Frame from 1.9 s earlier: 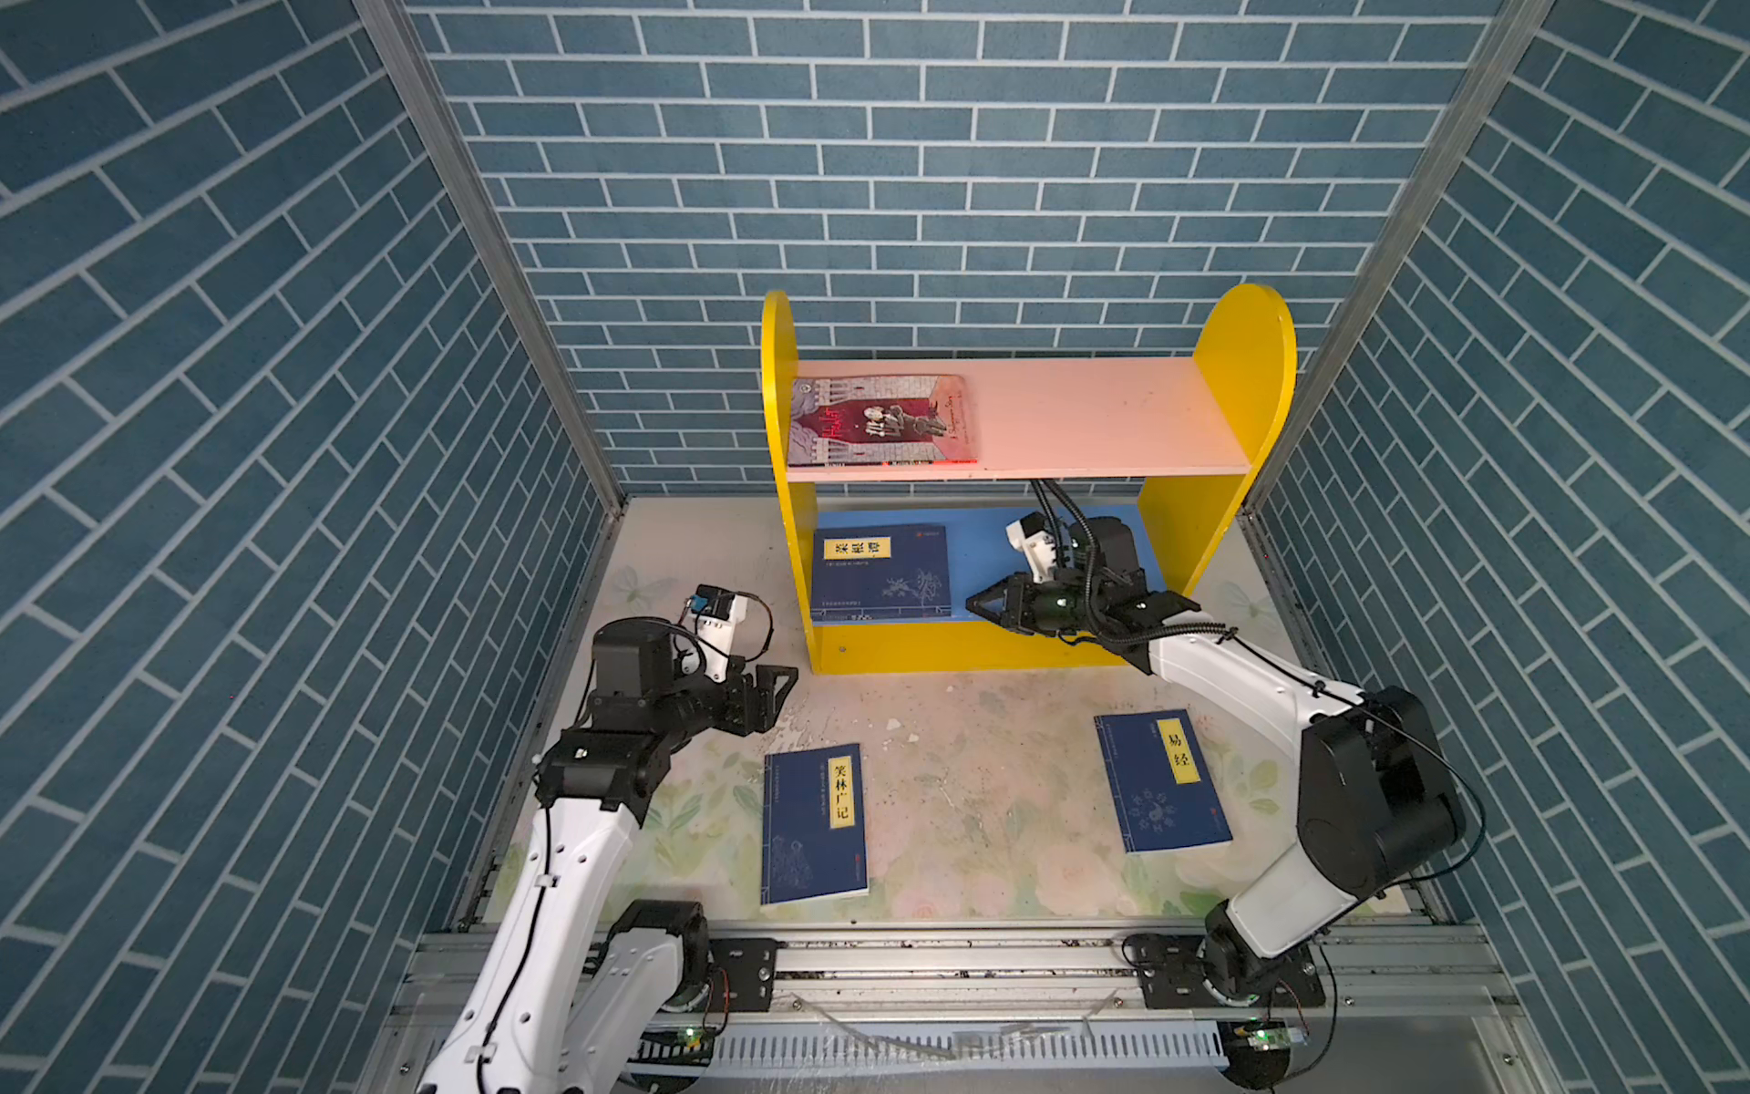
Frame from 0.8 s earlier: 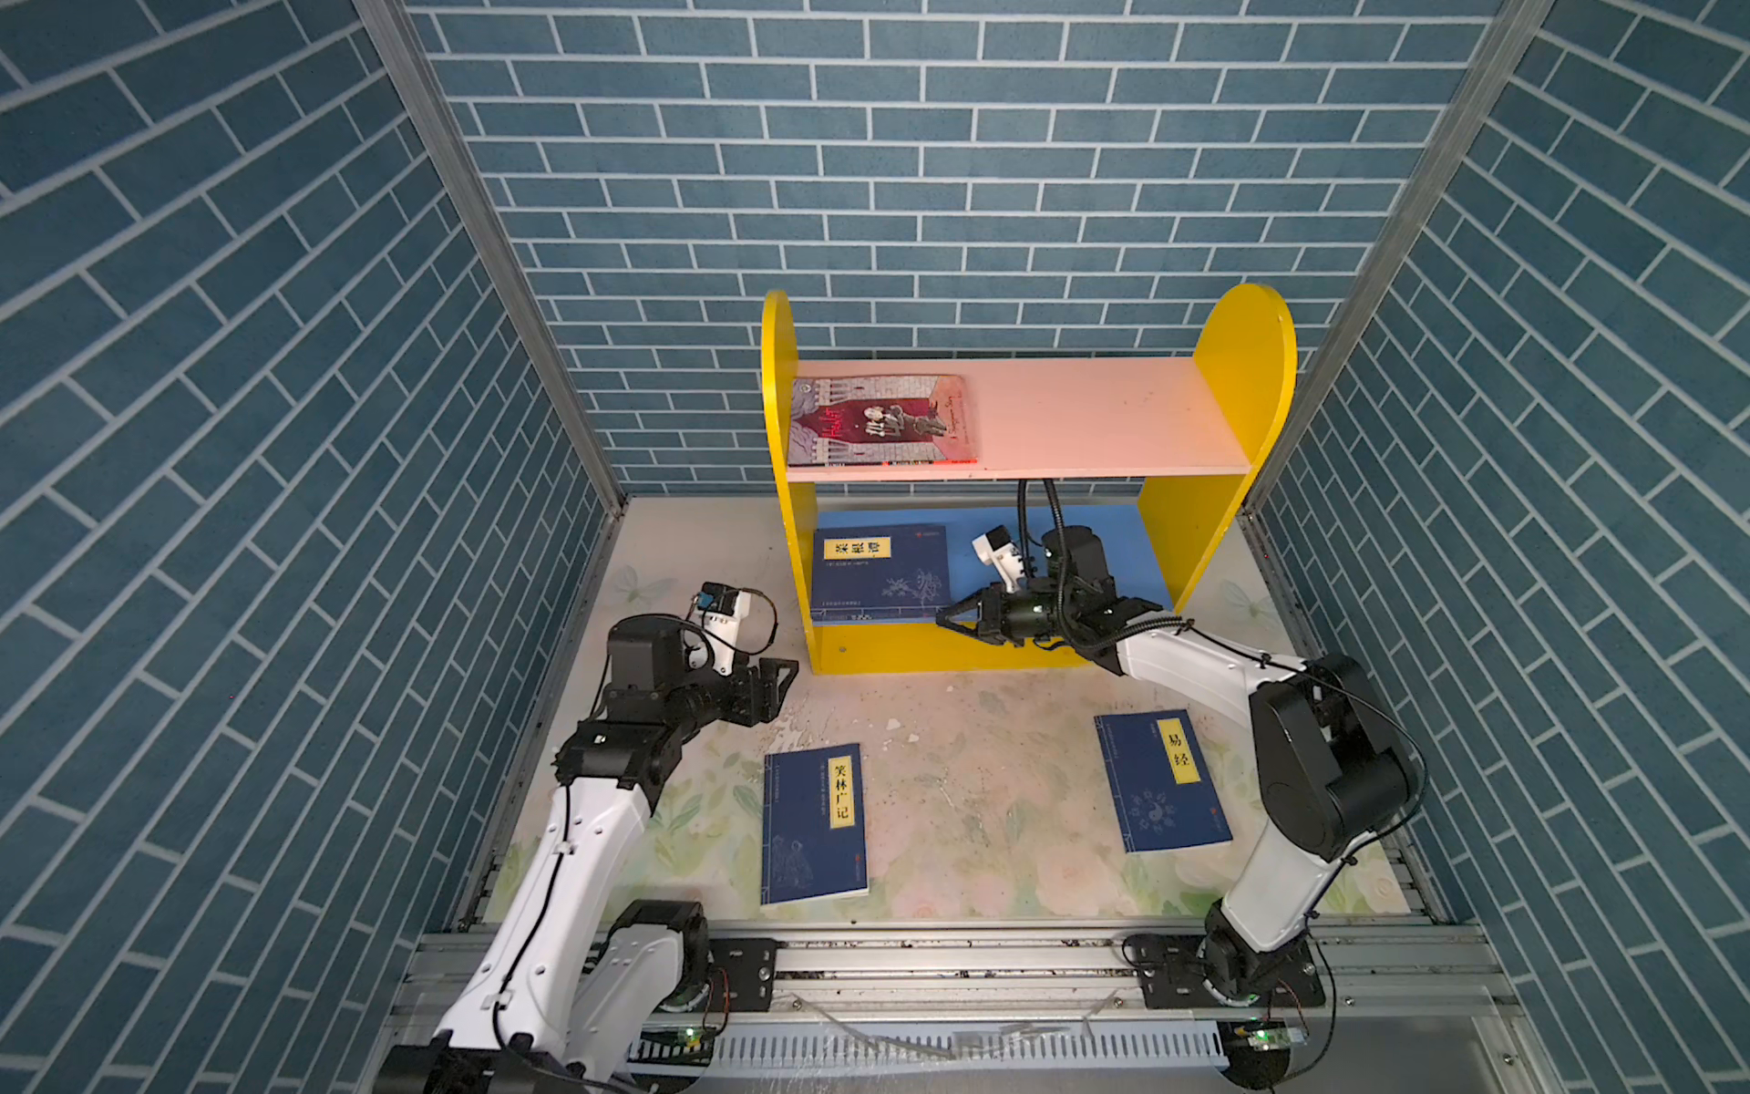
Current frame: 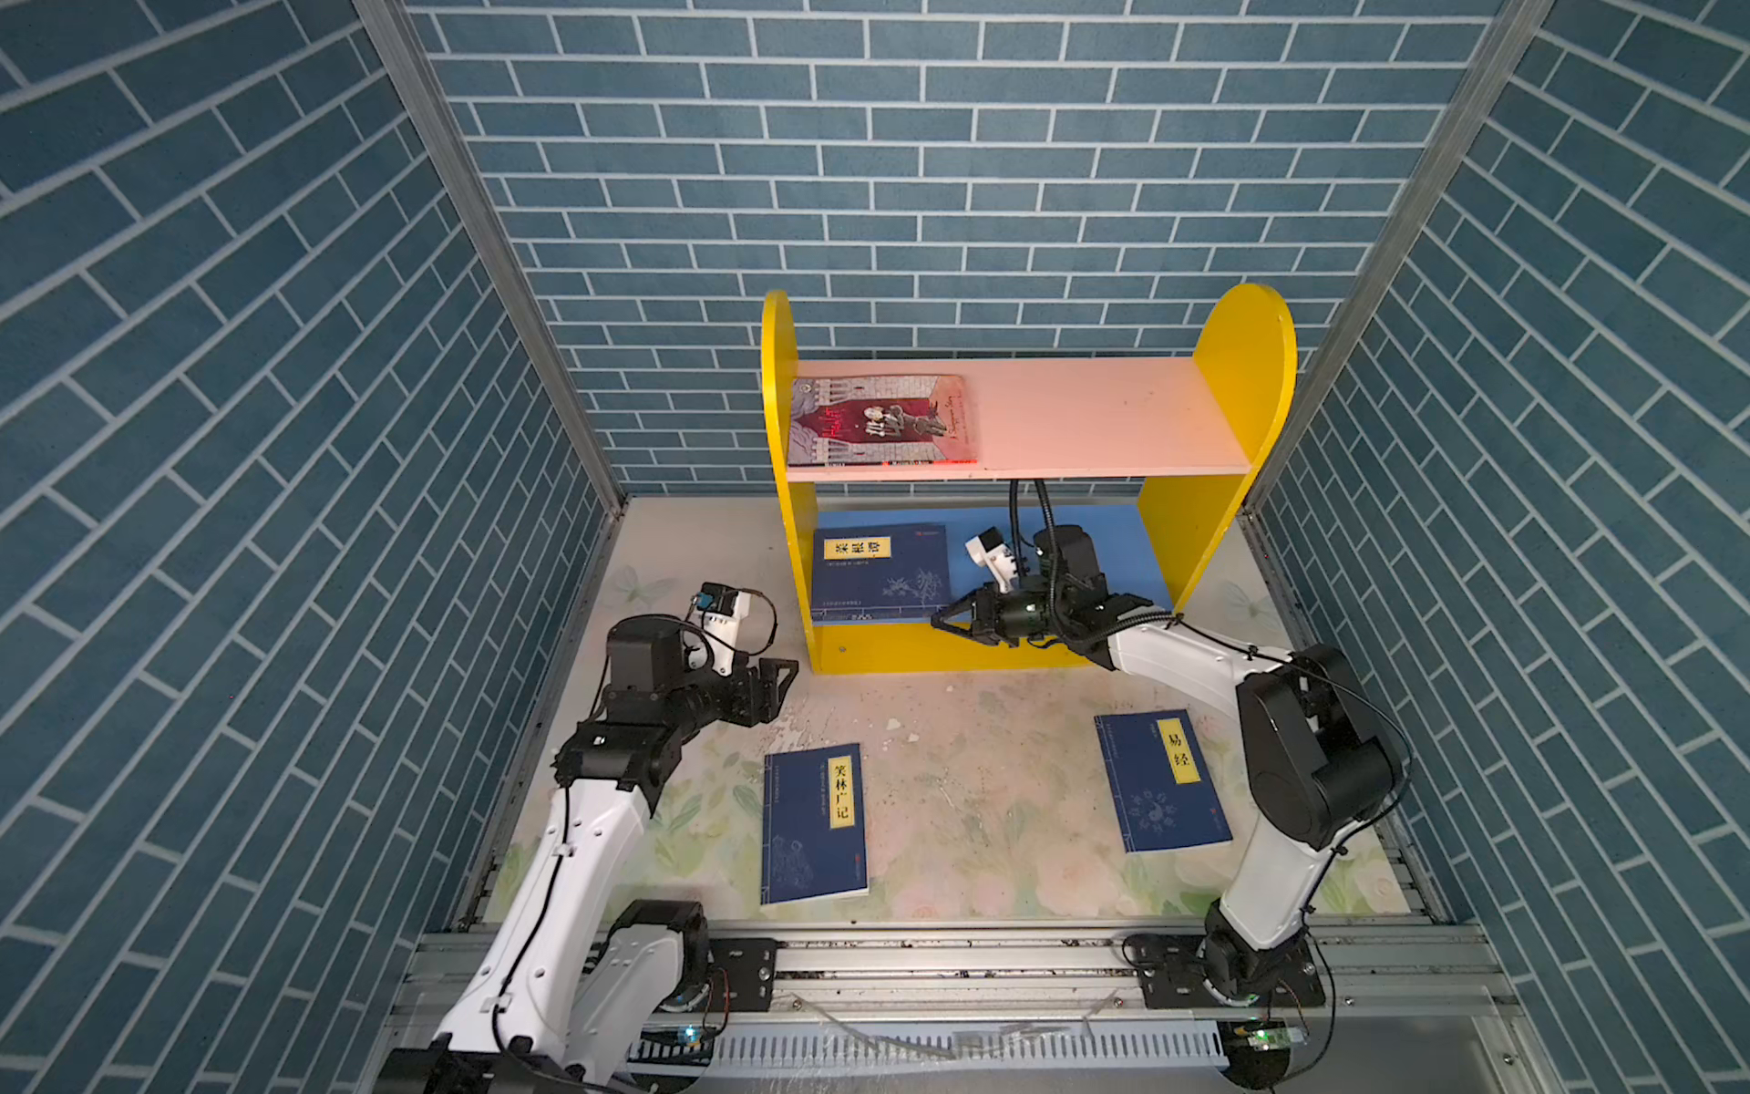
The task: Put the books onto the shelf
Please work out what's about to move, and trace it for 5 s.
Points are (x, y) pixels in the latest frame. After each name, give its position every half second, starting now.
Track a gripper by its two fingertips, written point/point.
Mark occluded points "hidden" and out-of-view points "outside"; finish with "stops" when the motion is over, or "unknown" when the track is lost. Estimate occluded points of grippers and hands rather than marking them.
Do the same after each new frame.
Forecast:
dark blue book with yellow label: (1162, 779) (1162, 779) (1162, 779) (1162, 779) (1162, 779) (1162, 779) (1162, 779) (1131, 777) (1075, 779) (1013, 793) (985, 800)
robot's left gripper: (750, 656)/(796, 666) (749, 656)/(796, 666) (749, 658)/(796, 667) (759, 670)/(806, 676) (807, 689)/(844, 701) (796, 691)/(840, 704) (797, 689)/(840, 703) (798, 689)/(840, 703) (813, 695)/(854, 707) (867, 737)/(902, 750) (886, 754)/(919, 766)
robot's right gripper: (931, 622)/(931, 622) (929, 630)/(929, 630) (928, 625)/(928, 626) (955, 676)/(965, 678) (1085, 705)/(1129, 720) (1172, 722)/(1226, 760) (1170, 731)/(1219, 770) (1144, 731)/(1184, 763) (1083, 741)/(1121, 762) (1011, 764)/(1047, 778) (996, 782)/(1028, 791)

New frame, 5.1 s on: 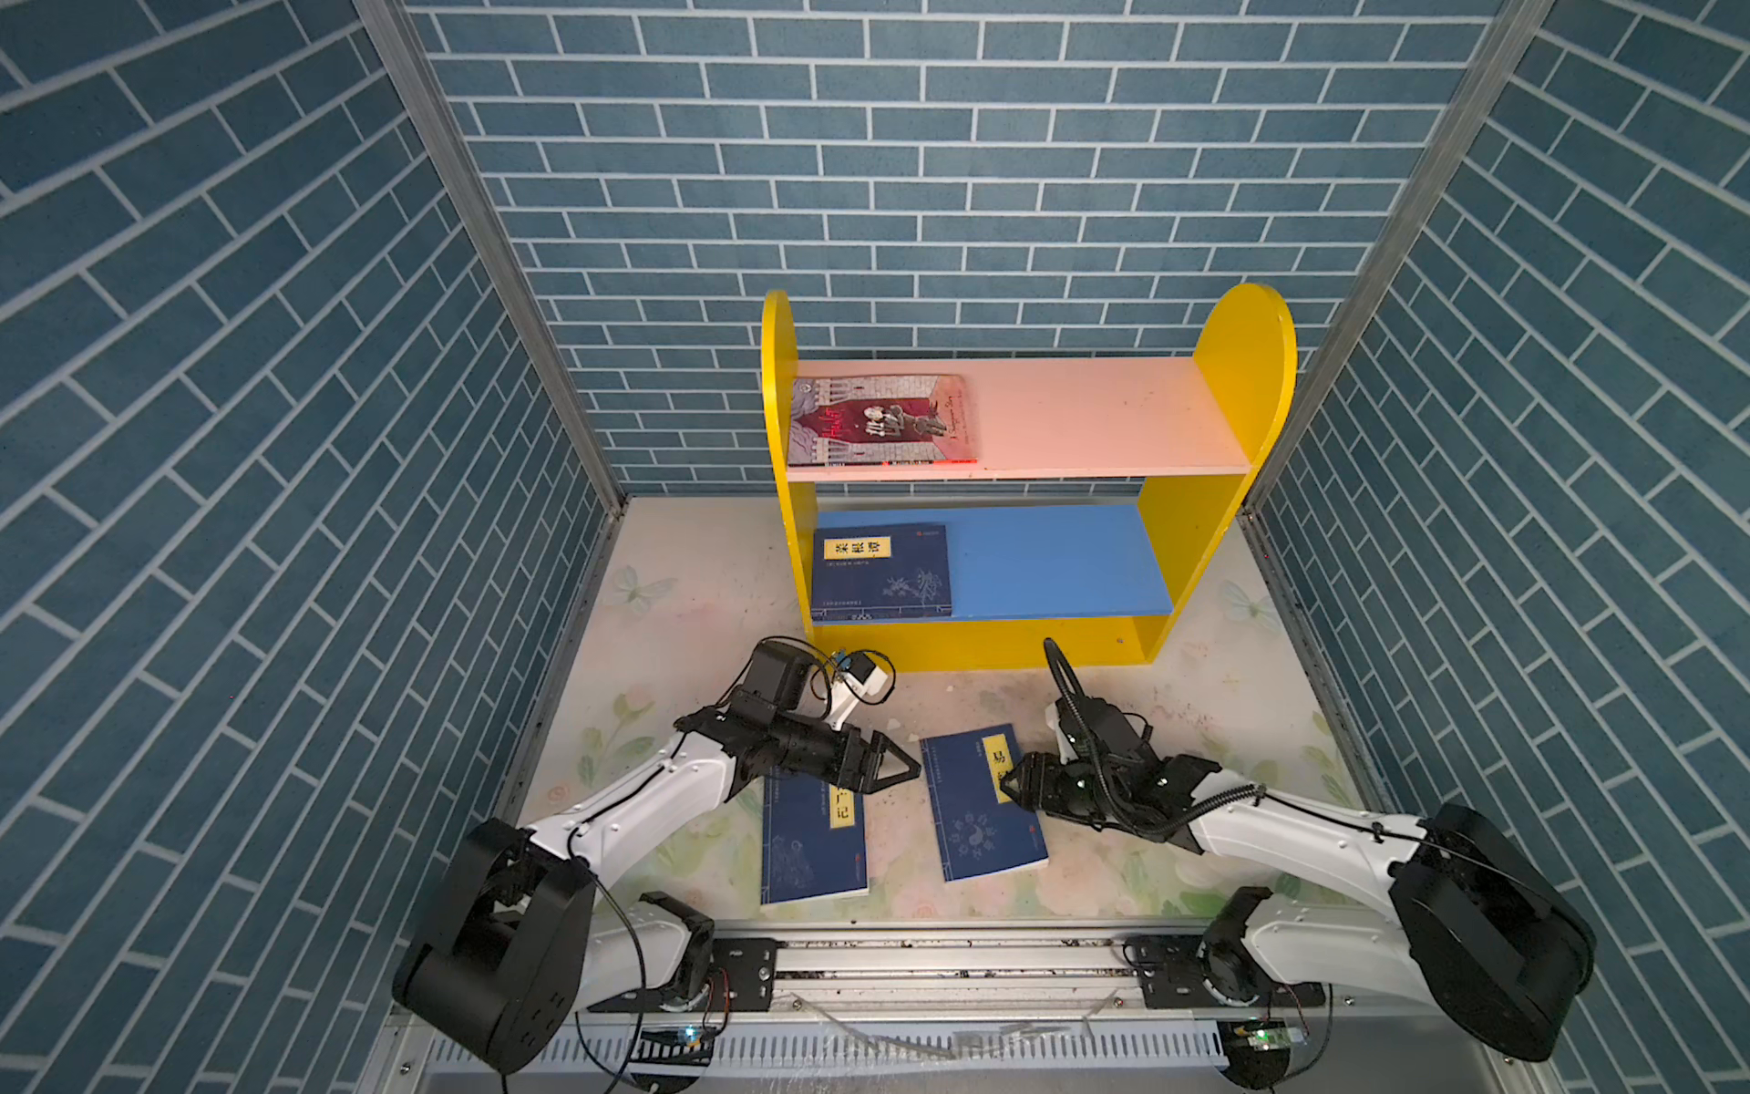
robot's left gripper: (884, 760)/(918, 771) (898, 782)/(935, 790) (912, 799)/(949, 808) (923, 808)/(959, 822) (923, 808)/(958, 827) (924, 809)/(960, 827) (934, 820)/(966, 837) (934, 809)/(966, 829) (924, 800)/(960, 823) (940, 820)/(974, 844) (927, 808)/(961, 840)
robot's right gripper: (1002, 786)/(1036, 796) (1006, 800)/(1037, 809) (997, 815)/(1025, 823) (989, 816)/(1015, 824) (1010, 834)/(1021, 838) (1007, 831)/(1020, 836) (1011, 817)/(1026, 827) (1011, 815)/(1028, 826) (1011, 819)/(1028, 830) (1006, 824)/(1014, 829) (1017, 803)/(1020, 805)

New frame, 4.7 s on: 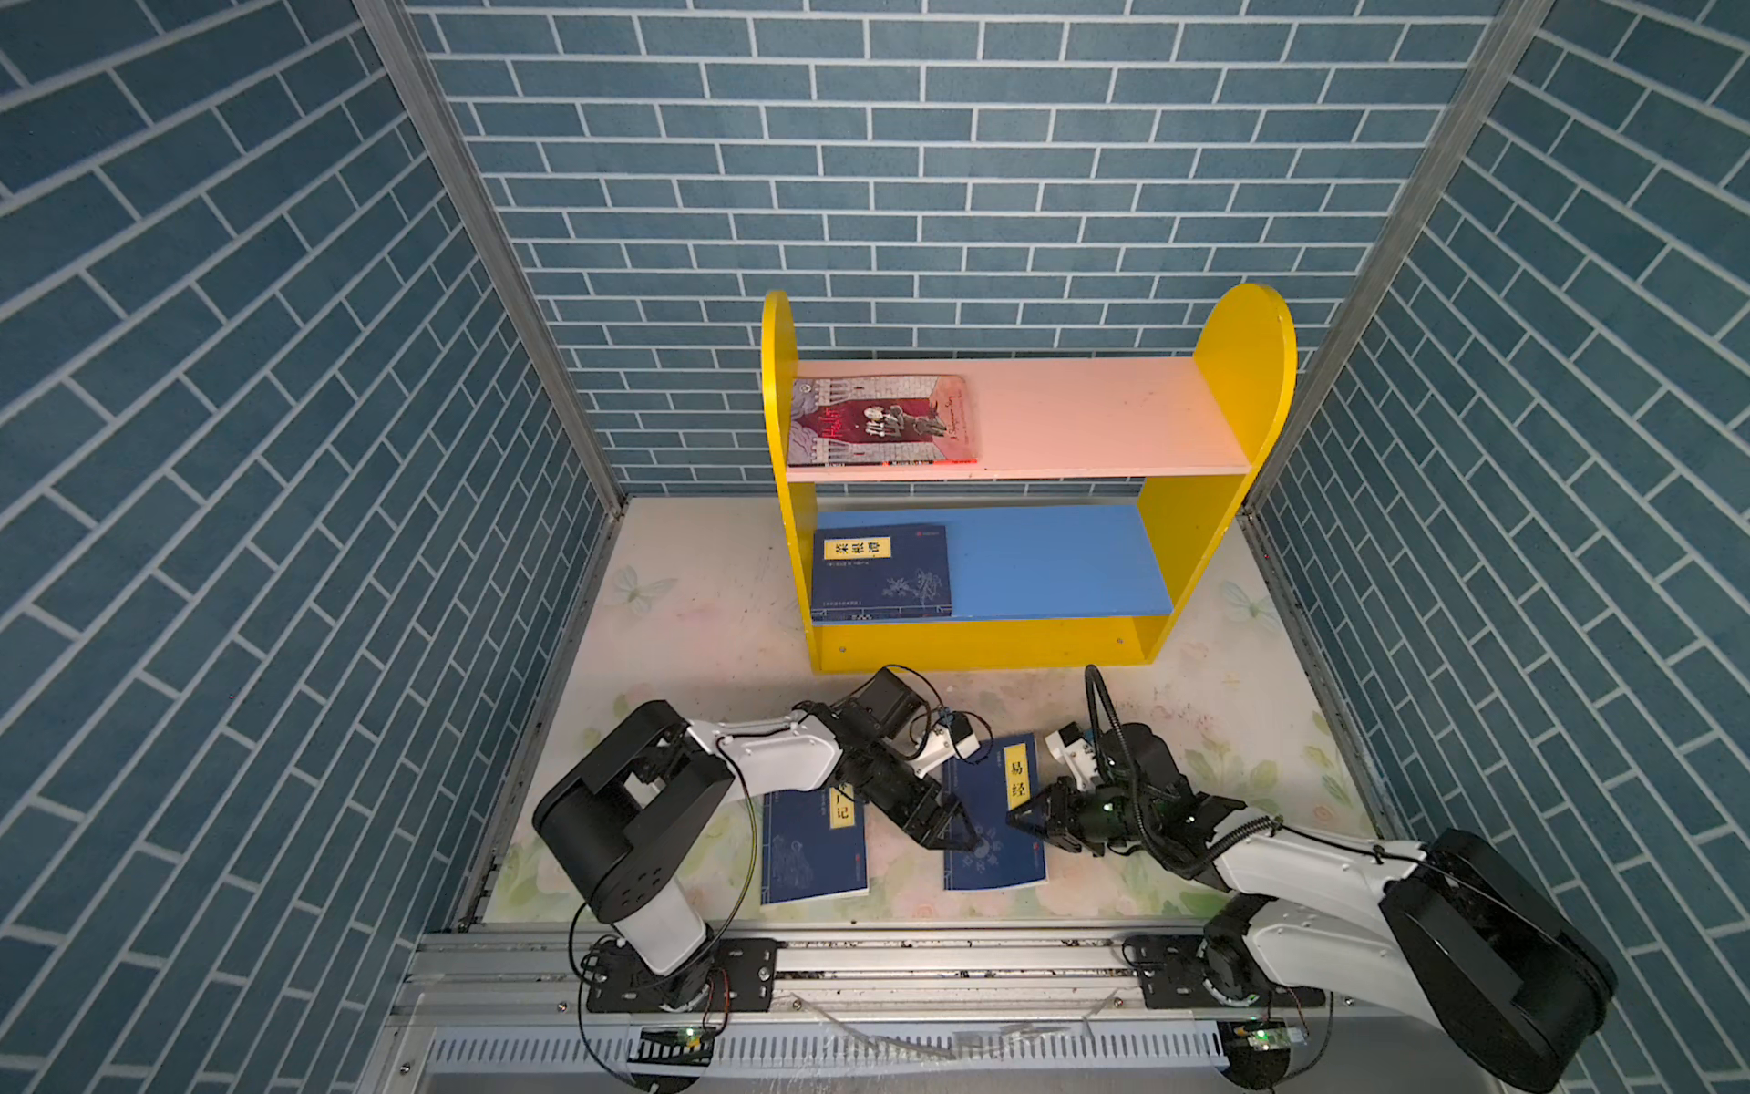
dark blue book with yellow label: (993, 810) (983, 788) (973, 767) (963, 763) (954, 756) (940, 738) (932, 708) (917, 665) (903, 637) (898, 630) (894, 626)
robot's left gripper: (941, 821)/(974, 847) (905, 748)/(938, 768) (912, 734)/(931, 741) (921, 733)/(924, 733) (917, 728)/(918, 729) (907, 708)/(909, 712) (906, 684)/(908, 686) (868, 643)/(870, 643) (861, 628)/(863, 628) (855, 626)/(856, 625) (850, 622)/(851, 620)
robot's right gripper: (1008, 820)/(1012, 823) (1020, 788)/(1023, 790) (992, 762)/(994, 763) (982, 765)/(983, 766) (998, 741)/(1010, 741) (1036, 721)/(1050, 721) (1038, 724)/(1044, 724) (1041, 722)/(1041, 725) (1007, 731)/(1008, 731) (969, 719)/(973, 718) (932, 691)/(933, 689)

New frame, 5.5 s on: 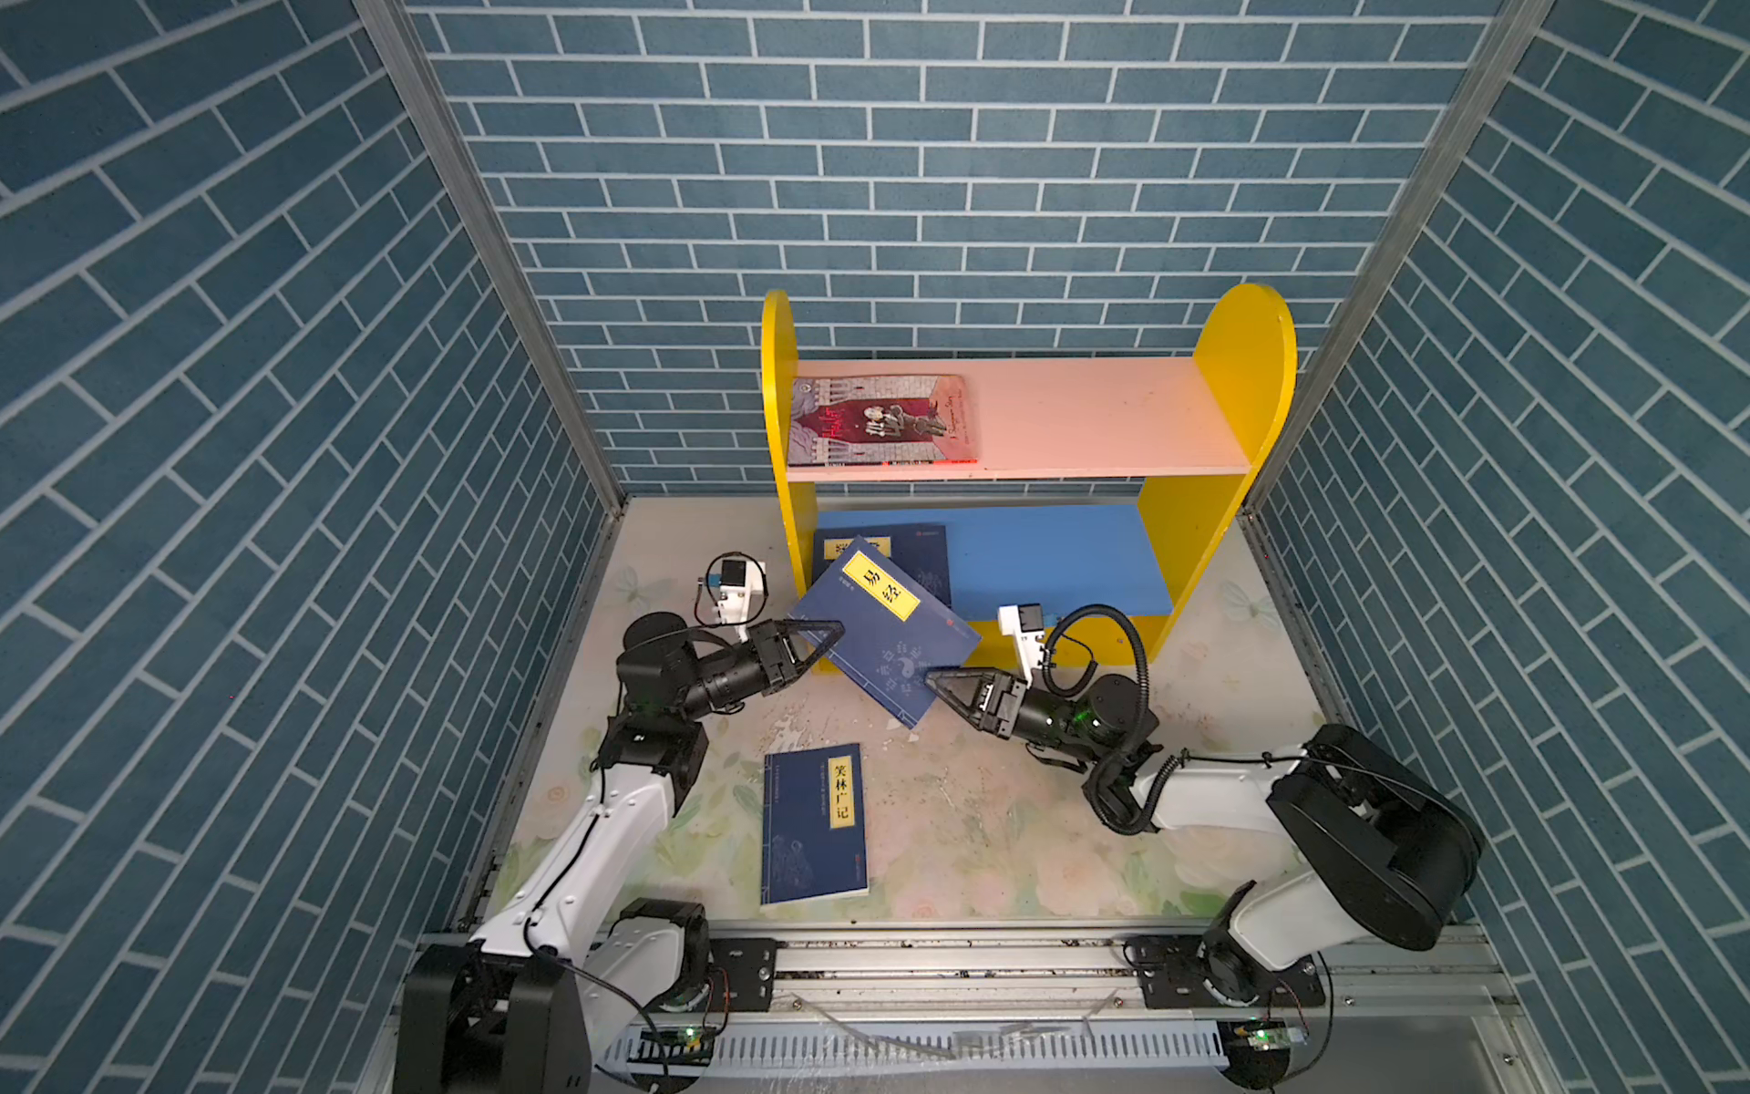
dark blue book with yellow label: (886, 632) (886, 640) (908, 620) (932, 626) (943, 674) (936, 698) (913, 701) (903, 691) (901, 672) (913, 653) (931, 630)
robot's left gripper: (840, 629)/(841, 628) (839, 637)/(840, 636) (823, 658)/(841, 652) (826, 667)/(844, 683) (830, 671)/(841, 678) (848, 686)/(854, 684) (853, 682)/(861, 680) (857, 671)/(859, 670) (857, 649)/(858, 648) (852, 642)/(854, 641) (830, 657)/(850, 657)
robot's right gripper: (927, 676)/(927, 675) (921, 670)/(921, 670) (919, 656)/(919, 656) (970, 652)/(969, 652) (1001, 704)/(1001, 702) (992, 710)/(991, 710) (965, 717)/(965, 717) (955, 713)/(955, 712) (961, 705)/(963, 703) (951, 686)/(951, 687) (981, 653)/(981, 654)

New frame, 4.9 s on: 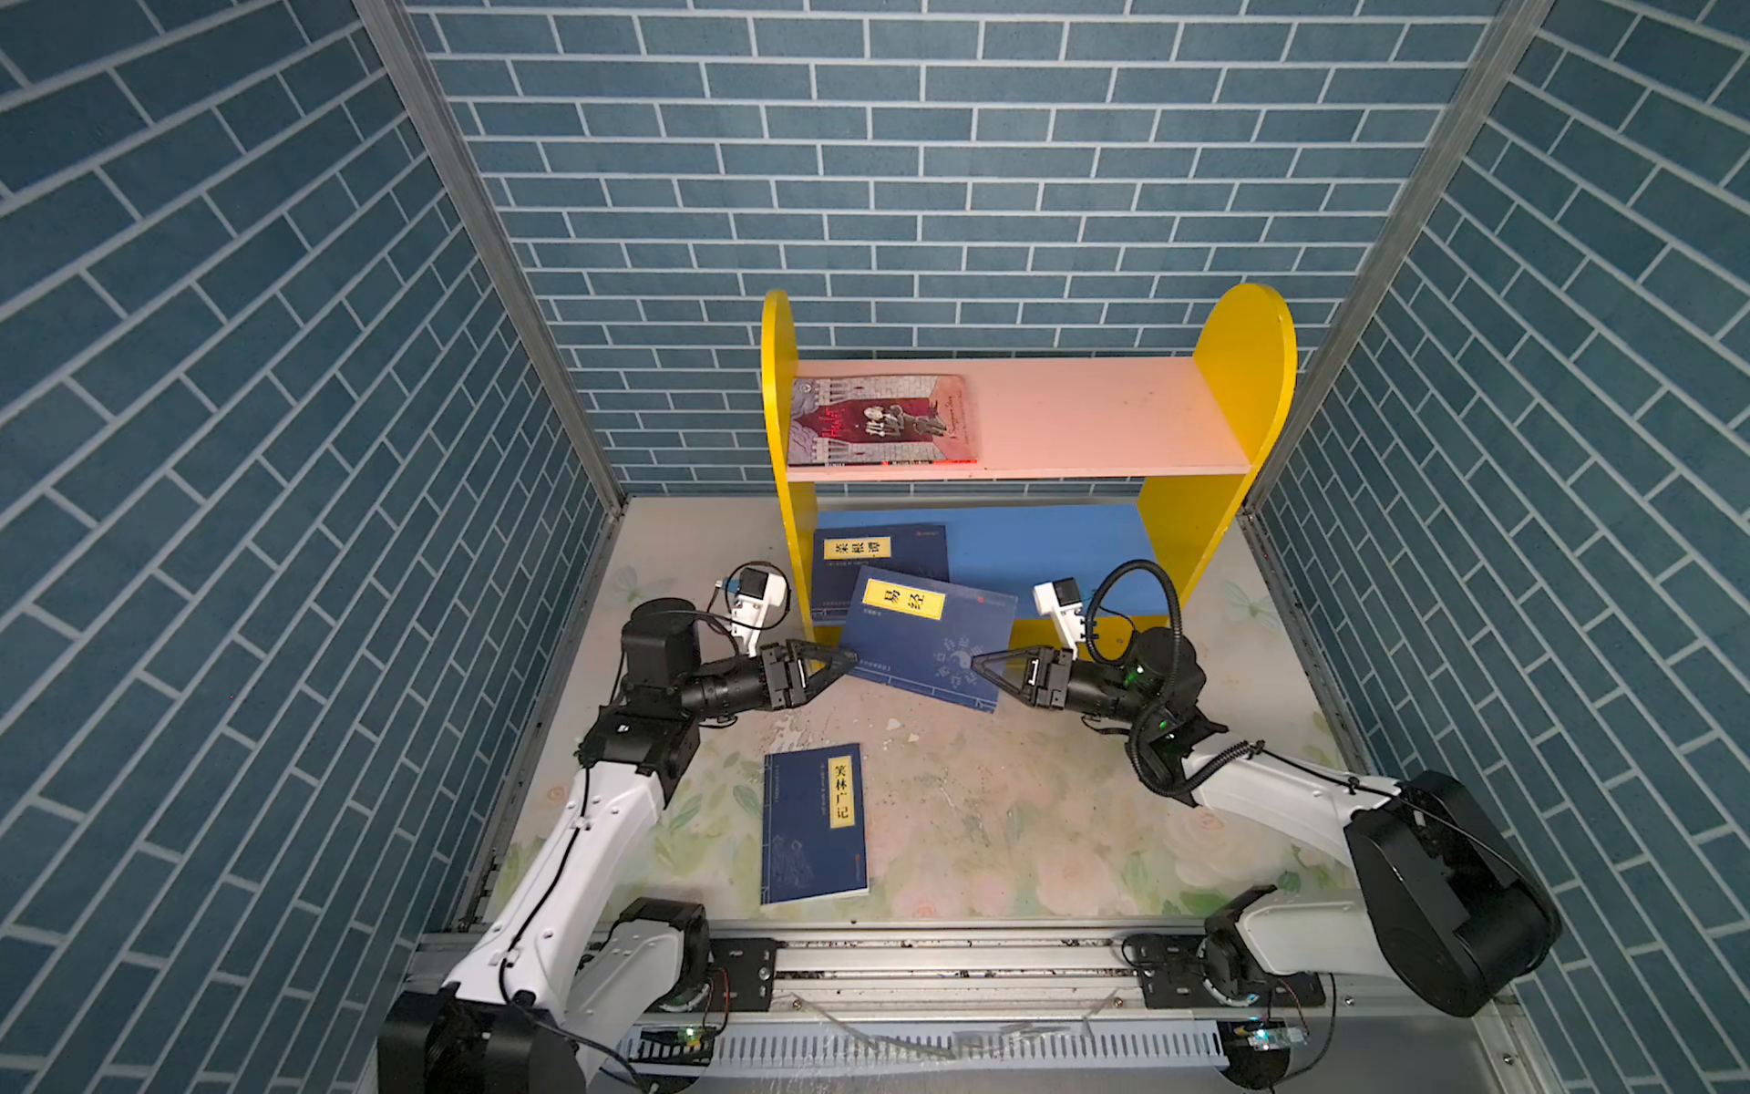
dark blue book with yellow label: (930, 637) (938, 602) (941, 592) (941, 580) (938, 563) (919, 566) (910, 566) (902, 566) (894, 569) stops
robot's right gripper: (973, 663)/(973, 663) (987, 619)/(987, 620) (981, 600)/(981, 602) (986, 592)/(987, 594) (982, 576)/(982, 577) (964, 580)/(965, 582) (956, 584)/(957, 585) (944, 574)/(946, 576) (938, 582)/(939, 583) stops

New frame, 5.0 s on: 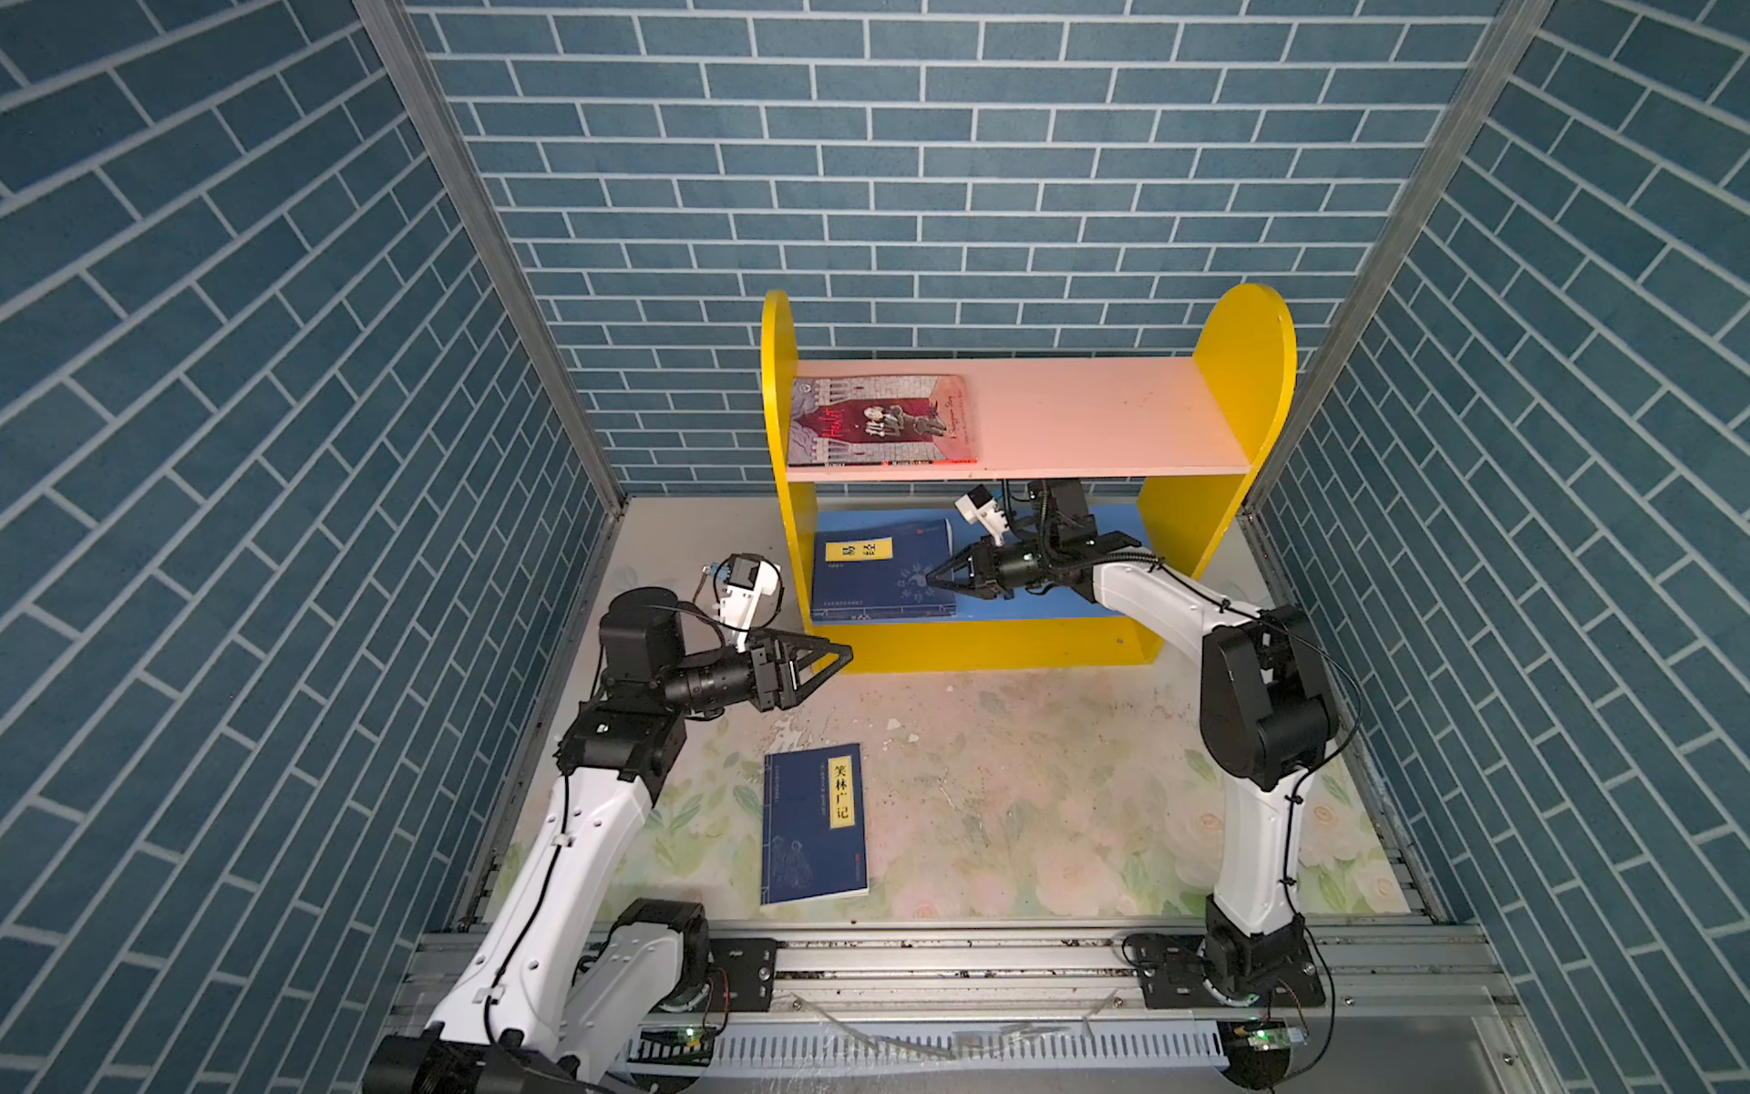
robot's left gripper: (829, 643)/(850, 652) (829, 643)/(850, 652) (829, 643)/(850, 653) (829, 645)/(849, 655) (794, 636)/(830, 655) (762, 644)/(804, 661) (765, 644)/(806, 658) (767, 641)/(806, 656) (776, 634)/(808, 650) (784, 622)/(811, 637) (787, 611)/(811, 623)
robot's right gripper: (929, 580)/(931, 581) (927, 575)/(934, 579) (932, 571)/(942, 575) (947, 573)/(957, 577) (952, 575)/(959, 579) (953, 573)/(958, 577) (949, 576)/(952, 578) (945, 574)/(948, 577) (959, 583)/(962, 585) (943, 637)/(944, 637) (944, 627)/(945, 627)

